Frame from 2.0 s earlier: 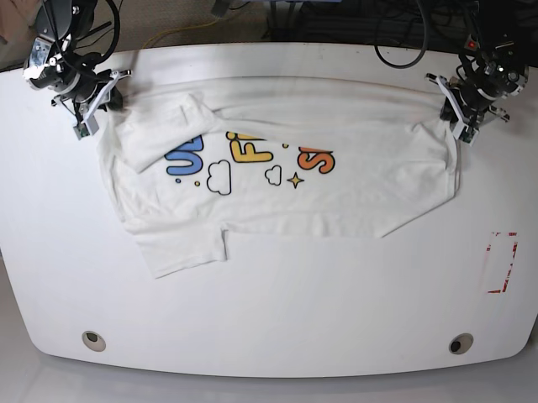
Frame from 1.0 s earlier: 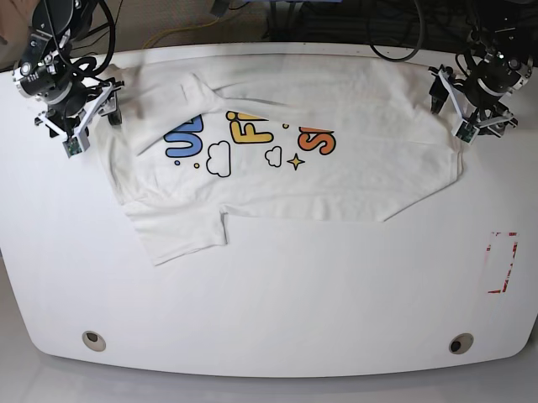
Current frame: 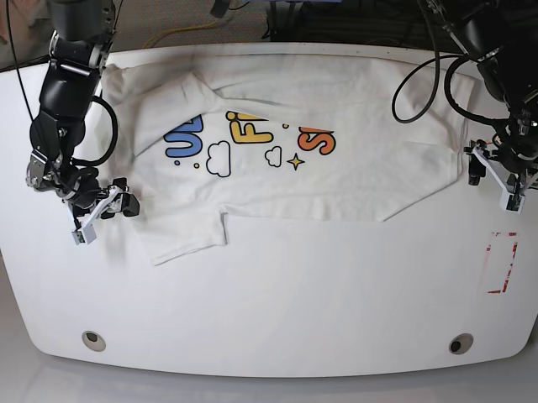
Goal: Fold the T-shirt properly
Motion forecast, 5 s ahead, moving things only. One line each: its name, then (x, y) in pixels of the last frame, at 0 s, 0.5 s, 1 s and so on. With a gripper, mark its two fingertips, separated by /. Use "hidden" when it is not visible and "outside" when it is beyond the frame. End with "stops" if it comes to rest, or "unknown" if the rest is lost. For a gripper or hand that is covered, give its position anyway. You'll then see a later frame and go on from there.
white printed T-shirt: (273, 144) (273, 144) (273, 144) (273, 145) (273, 150) (273, 146) (276, 130) (284, 113) (286, 109) (286, 108) (290, 116)
robot's left gripper: (506, 193)/(475, 187) (483, 199)/(454, 197) (452, 203)/(424, 200) (420, 204)/(418, 203) (426, 211)/(425, 211) (433, 207)/(432, 206) (439, 183)/(438, 182) (437, 143)/(436, 142) (457, 151)/(423, 128) (456, 158)/(427, 138) (468, 127)/(440, 111)
robot's right gripper: (133, 216)/(113, 217) (157, 218)/(137, 219) (165, 219)/(146, 220) (164, 219)/(147, 220) (156, 223)/(155, 223) (144, 222)/(144, 222) (123, 182)/(121, 183) (123, 127)/(116, 130) (129, 124)/(103, 131) (158, 124)/(133, 133) (170, 120)/(146, 126)

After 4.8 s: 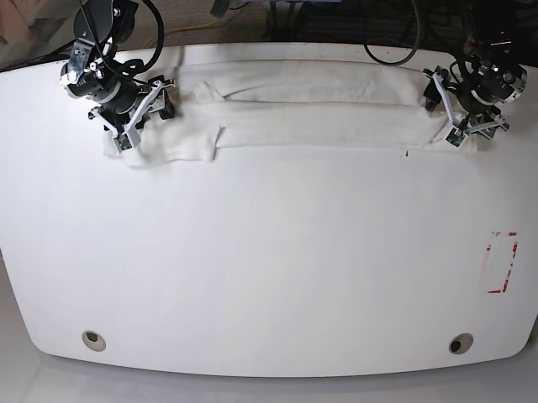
white printed T-shirt: (288, 109) (292, 125) (289, 146) (289, 146) (289, 146) (287, 147) (269, 145) (252, 144) (244, 145) stops
robot's left gripper: (460, 134)/(432, 116) (466, 146)/(439, 134) (470, 183)/(441, 173) (489, 165)/(458, 165) (472, 167)/(445, 170) (443, 167)/(441, 168) (430, 176)/(428, 175) (329, 166)/(327, 164) (295, 168)/(285, 159) (285, 196)/(259, 164) (356, 171)/(332, 145)
robot's right gripper: (168, 117)/(143, 124) (170, 135)/(146, 140) (160, 153)/(137, 158) (159, 152)/(136, 157) (159, 152)/(136, 157) (165, 154)/(142, 158) (165, 153)/(142, 158) (165, 154)/(142, 158) (165, 154)/(142, 158) (164, 160)/(141, 164) (120, 184)/(96, 185)

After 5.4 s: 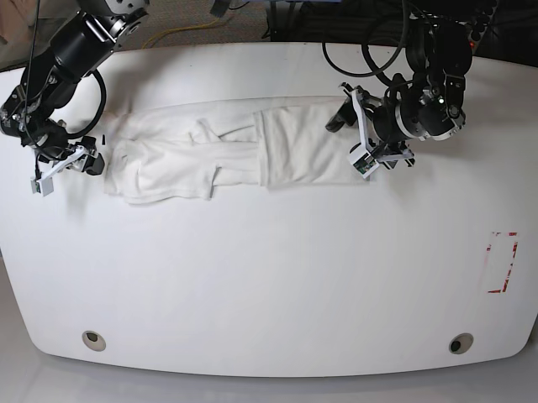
white printed T-shirt: (240, 147) (244, 146) (245, 148) (221, 158) (192, 169) (204, 173) (217, 177) (222, 179) (221, 179) (220, 180) (239, 164)
robot's left gripper: (350, 156)/(329, 135) (351, 141)/(350, 141) (339, 139)/(339, 139) (273, 150)/(272, 149) (238, 147)/(238, 146) (239, 151)/(239, 150) (249, 162)/(243, 156) (335, 219)/(313, 203) (346, 200)/(327, 180) (330, 150)/(312, 131) (321, 150)/(302, 132)
robot's right gripper: (97, 173)/(78, 167) (134, 163)/(115, 158) (141, 159)/(137, 158) (80, 180)/(76, 179) (100, 203)/(96, 204) (188, 192)/(185, 194) (226, 175)/(199, 192) (218, 176)/(180, 198) (160, 216)/(139, 221) (145, 242)/(126, 245) (177, 191)/(158, 198)

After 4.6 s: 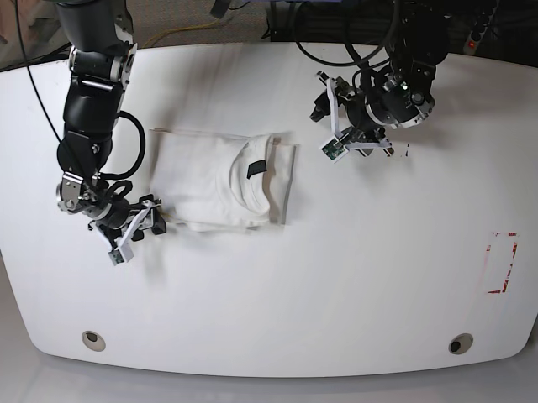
white printed T-shirt: (220, 180) (244, 160) (309, 151) (343, 145) (356, 155) (435, 165) (502, 159) (526, 153) stops
robot's left gripper: (331, 144)/(313, 126) (321, 155)/(303, 136) (321, 173)/(301, 155) (327, 174)/(305, 159) (340, 154)/(318, 146) (450, 171)/(430, 165) (534, 164)/(516, 157) outside/(533, 198) (423, 211)/(400, 200) (403, 137)/(388, 131) (397, 42)/(387, 38)
robot's right gripper: (158, 235)/(139, 239) (186, 178)/(167, 187) (258, 140)/(239, 153) (280, 149)/(260, 164) (236, 159)/(215, 171) (233, 172)/(211, 185) (233, 165)/(211, 179) (229, 172)/(206, 186) (209, 205)/(186, 218) (173, 161)/(149, 169) (174, 68)/(152, 74)

